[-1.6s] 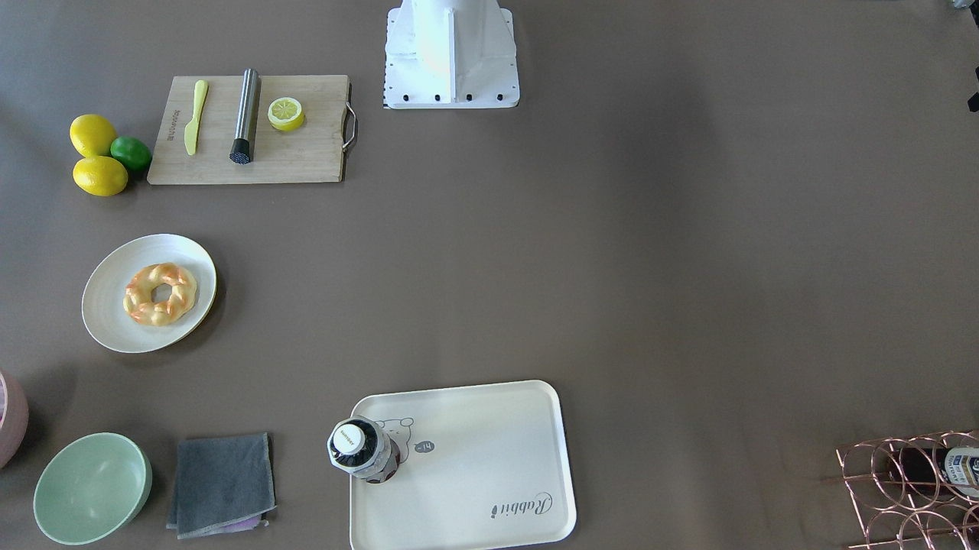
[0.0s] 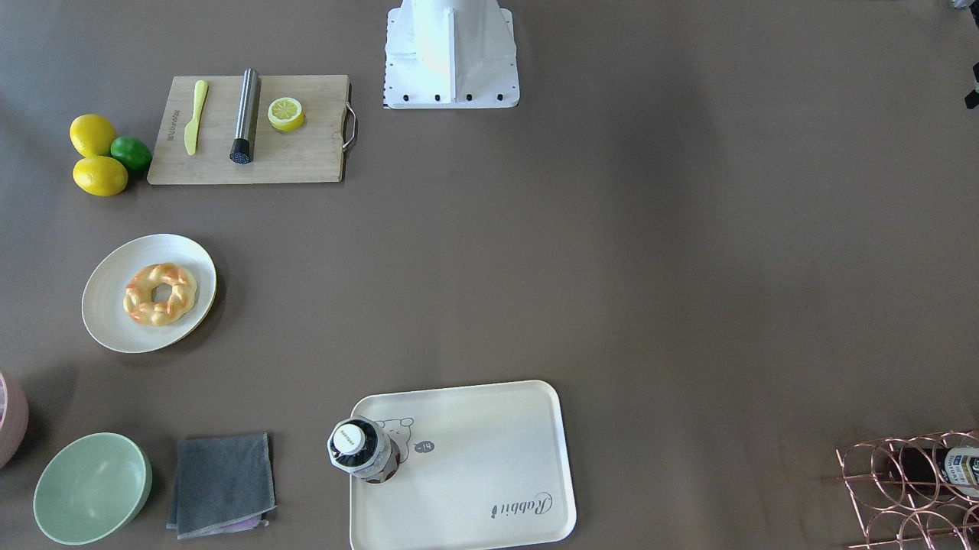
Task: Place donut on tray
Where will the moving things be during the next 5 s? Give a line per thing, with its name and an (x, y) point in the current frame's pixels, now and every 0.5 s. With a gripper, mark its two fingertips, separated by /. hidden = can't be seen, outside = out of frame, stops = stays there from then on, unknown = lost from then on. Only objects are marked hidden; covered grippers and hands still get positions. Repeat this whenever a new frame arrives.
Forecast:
white plate: (148, 293) (148, 293) (148, 293) (149, 293) (150, 293) (151, 293) (173, 278) (214, 248) (262, 223) (341, 214) (391, 200)
golden twisted donut: (159, 293) (159, 293) (159, 293) (160, 293) (161, 293) (162, 293) (184, 279) (224, 251) (272, 227) (348, 219) (397, 204)
robot's left gripper: outside outside outside outside outside outside outside outside (951, 179)/(889, 169) (779, 189)/(722, 182) (630, 165)/(575, 165)
robot's right gripper: outside outside (26, 247)/outside (88, 291)/(36, 297) (111, 297)/(66, 300) (108, 300)/(78, 302) (105, 296)/(104, 296) (143, 260)/(142, 260) (201, 222)/(200, 222) (277, 216)/(275, 216) (326, 202)/(325, 202)

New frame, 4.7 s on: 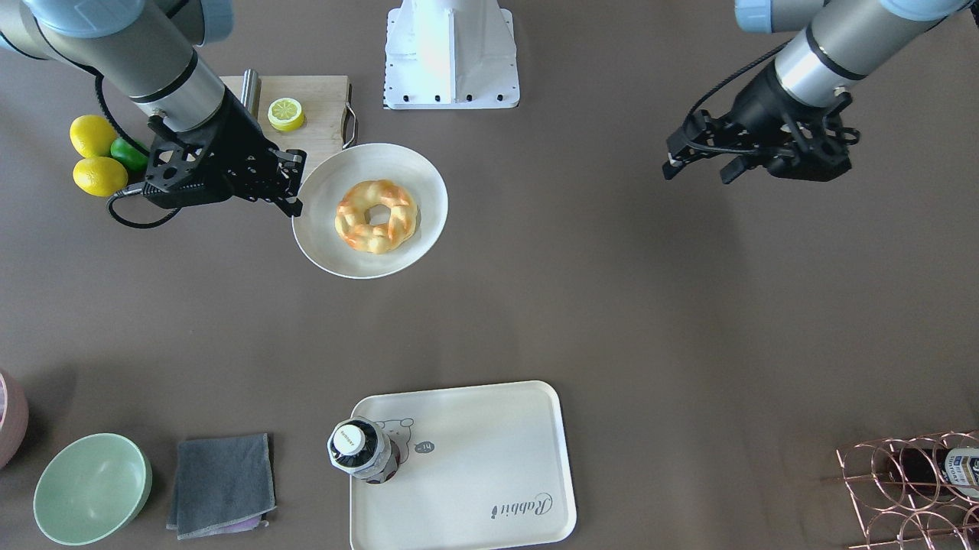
white plate: (370, 211) (400, 192) (425, 169) (440, 156) (449, 155) (456, 170) (463, 184) (484, 285) (493, 388) (494, 442) (498, 456)
golden twisted donut: (376, 215) (406, 197) (429, 175) (444, 162) (451, 164) (452, 186) (453, 208) (475, 311) (486, 414) (488, 469) (493, 483)
robot's left gripper: (716, 181)/(660, 177) (595, 161)/(539, 162) (555, 155)/(500, 157) (543, 152)/(498, 155) (532, 154)/(505, 156) (520, 154)/(517, 155) (531, 178)/(528, 179) (559, 285)/(556, 286) (557, 372)/(554, 373) (546, 421)/(544, 422) (552, 434)/(550, 435)
robot's right gripper: (298, 212)/(297, 212) (340, 193)/(339, 193) (360, 167)/(359, 167) (369, 153)/(368, 153) (379, 149)/(377, 149) (384, 146)/(383, 147) (391, 148)/(361, 151) (362, 168)/(301, 171) (263, 205)/(199, 207) (138, 214)/(68, 219) (103, 216)/(32, 222)

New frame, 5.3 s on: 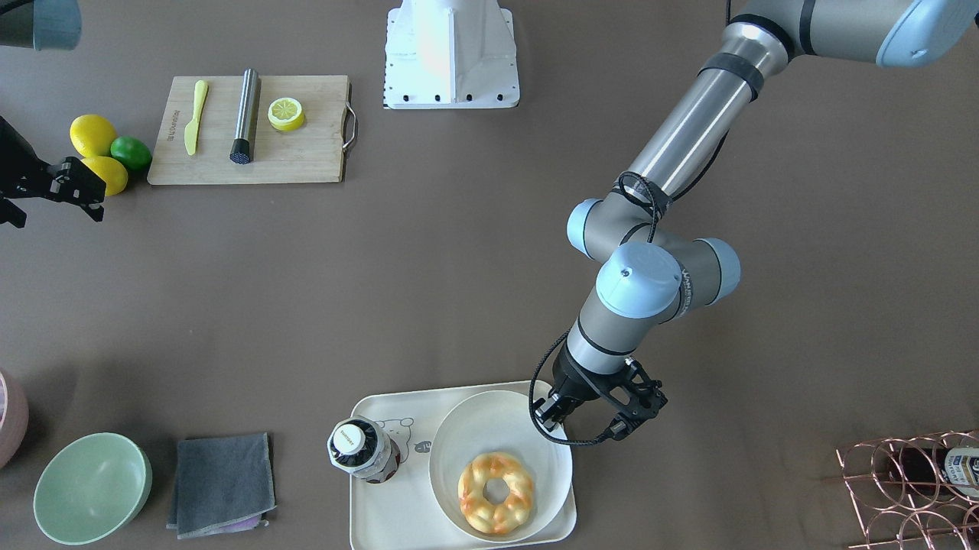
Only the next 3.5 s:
robot's left gripper: (553, 435)/(549, 437) (557, 416)/(516, 437) (678, 338)/(624, 349) (917, 246)/(844, 238) outside outside outside outside
robot's right gripper: (99, 217)/(27, 223) (88, 217)/(17, 222) (29, 224)/outside outside outside outside outside outside

